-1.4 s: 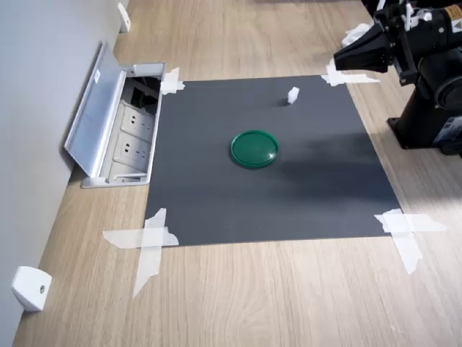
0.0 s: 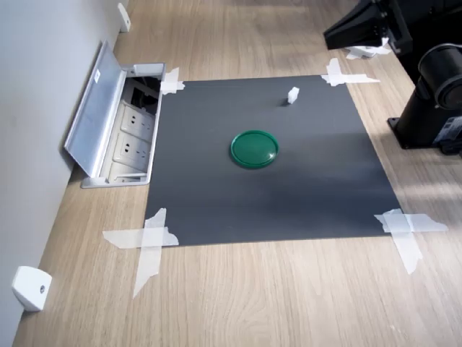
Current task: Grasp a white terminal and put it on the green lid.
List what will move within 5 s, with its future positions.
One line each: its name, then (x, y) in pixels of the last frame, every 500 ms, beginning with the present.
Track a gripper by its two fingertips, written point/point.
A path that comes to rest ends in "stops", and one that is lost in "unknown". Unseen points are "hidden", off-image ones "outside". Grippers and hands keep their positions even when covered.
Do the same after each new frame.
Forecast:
white terminal: (293, 95) (293, 95) (293, 95) (293, 95) (293, 95) (293, 95) (293, 95) (293, 95) (293, 95) (293, 95) (279, 77)
gripper: (328, 42)/(328, 42) (311, 55)/(311, 55) (313, 53)/(313, 53) (328, 36)/(311, 26) (331, 37)/(301, 22) (310, 47)/(284, 33) (309, 70)/(282, 55) (309, 92)/(283, 78) (308, 101)/(282, 88) (299, 99)/(286, 92) (292, 91)/(288, 88)

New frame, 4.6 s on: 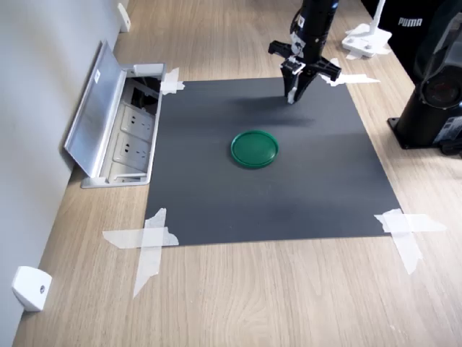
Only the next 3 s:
white terminal: (292, 95) (276, 73) (261, 96) (258, 123) (259, 136) stops
gripper: (296, 98)/(289, 94) (284, 81)/(280, 79) (269, 90)/(263, 88) (263, 132)/(259, 130) (267, 142)/(249, 134) (256, 116)/(228, 97) (251, 12)/(251, 11)

